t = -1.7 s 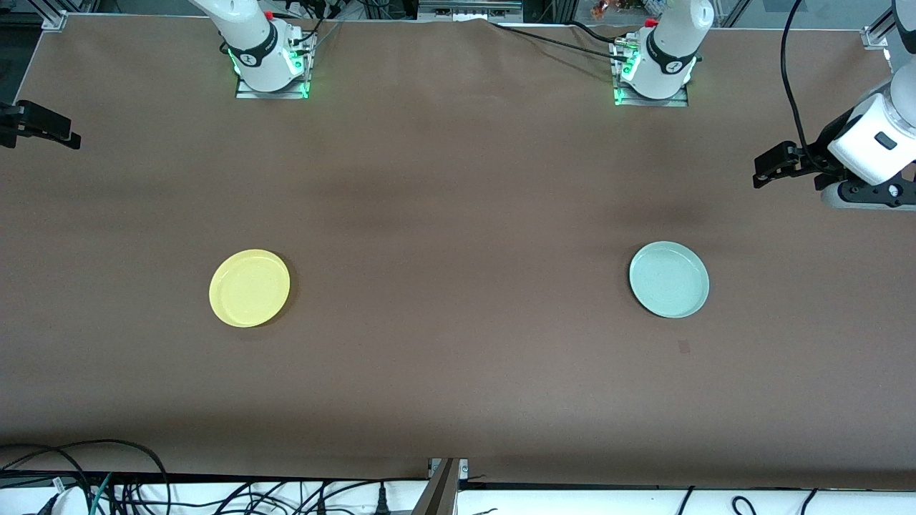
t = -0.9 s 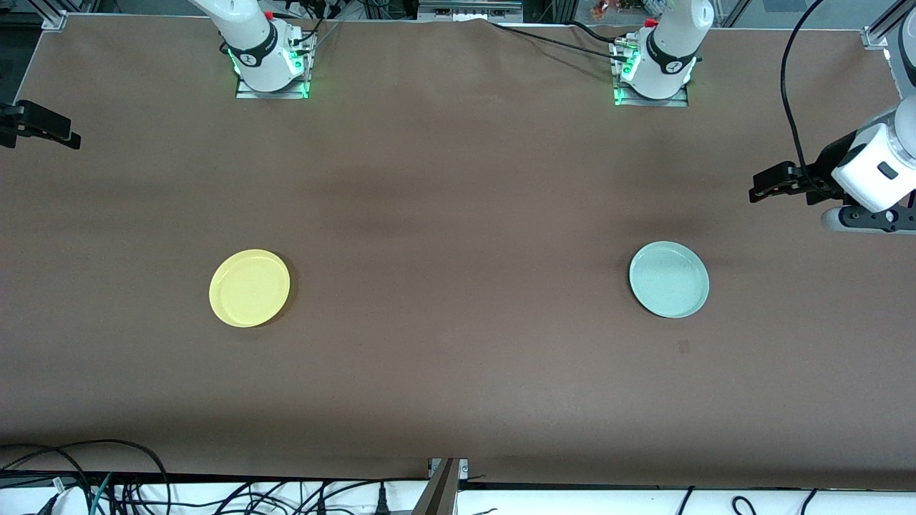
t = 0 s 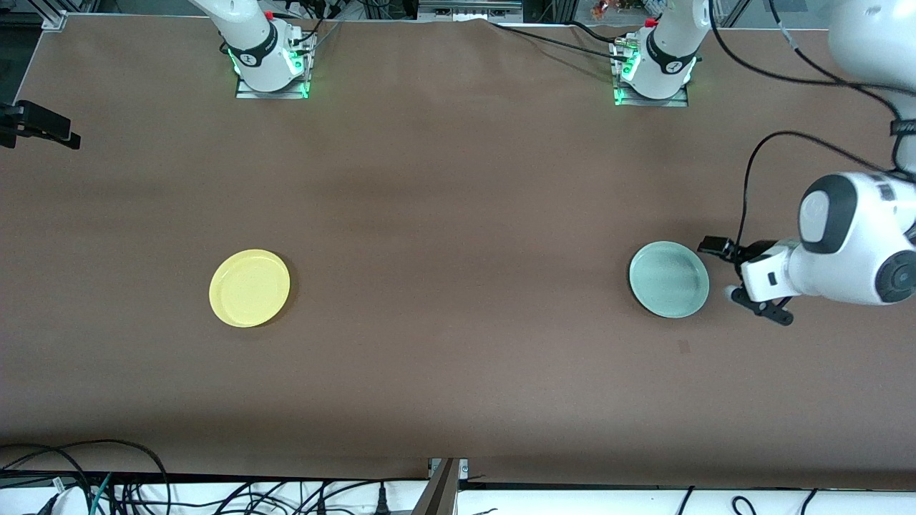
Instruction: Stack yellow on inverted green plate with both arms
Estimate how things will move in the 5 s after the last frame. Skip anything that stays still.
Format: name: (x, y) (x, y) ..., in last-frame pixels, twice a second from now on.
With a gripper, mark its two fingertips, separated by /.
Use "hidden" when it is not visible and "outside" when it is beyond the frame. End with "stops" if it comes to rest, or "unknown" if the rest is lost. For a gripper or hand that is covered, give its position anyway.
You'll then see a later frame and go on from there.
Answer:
pale green plate: (668, 279) (668, 279) (667, 278) (666, 276) (664, 273) (656, 264) (620, 245) (586, 239) (558, 235) (552, 228) (539, 223)
robot's left gripper: (702, 247)/(737, 265) (698, 283)/(729, 308) (686, 284)/(716, 309) (689, 290)/(701, 302) (695, 301)/(696, 302) (690, 294)/(691, 295) (643, 268)/(644, 269) (603, 243)/(604, 244) (568, 225)/(568, 225) (556, 215)/(557, 215) (535, 208)/(536, 208)
robot's right gripper: (16, 142)/(75, 143) (17, 143)/(77, 145) (21, 146)/(80, 148) (23, 150)/(82, 151) (32, 163)/(89, 165) (23, 163)/(76, 168) (48, 174)/(97, 178) (100, 227)/(142, 232) (150, 257)/(183, 264) (178, 269)/(207, 276) (188, 274)/(215, 281)

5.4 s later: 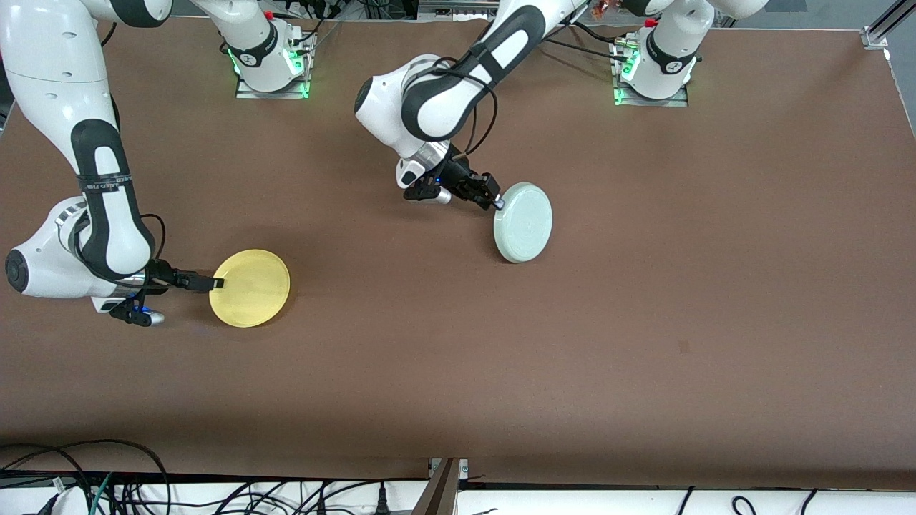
yellow plate: (249, 288) (249, 288) (250, 288) (259, 285) (314, 278) (410, 272) (478, 259) (517, 242) (523, 237) stops
robot's left gripper: (491, 206)/(503, 206) (451, 211)/(486, 212) (499, 250)/(544, 253) (628, 286)/(679, 285) (713, 261)/(769, 259) (752, 203)/(810, 201) (755, 197)/(810, 196) stops
robot's right gripper: (193, 276)/(220, 282) (204, 278)/(223, 282) (217, 280)/(218, 280) (216, 279)/(216, 280) (269, 271)/(269, 271) (381, 263)/(382, 263) (457, 242)/(458, 243) (485, 224)/(486, 224) (490, 221)/(491, 222) (486, 221)/(487, 221) (484, 217)/(484, 218)

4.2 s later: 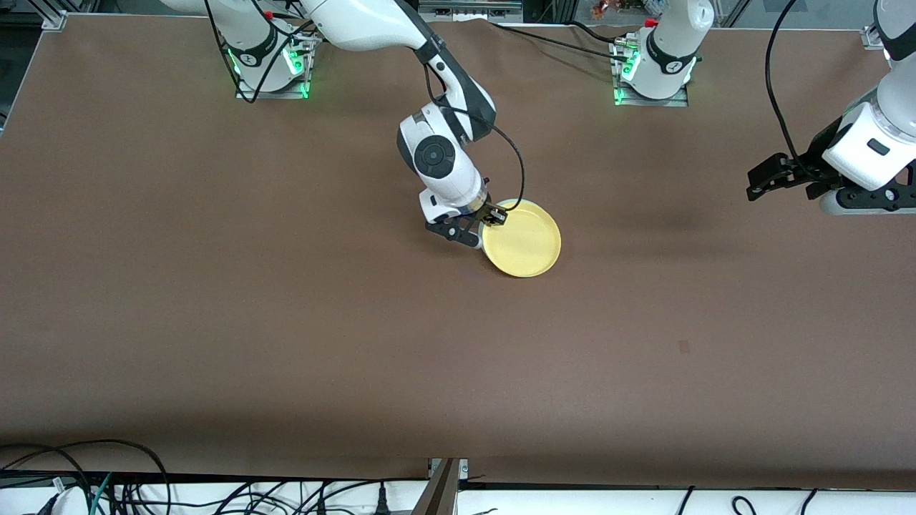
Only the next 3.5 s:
robot's right gripper: (488, 223)/(489, 223) (484, 219)/(485, 220) (482, 216)/(486, 217) (451, 233)/(481, 243) (350, 254)/(392, 260) (259, 260)/(302, 263) (159, 231)/(207, 233) (54, 159)/(113, 164)

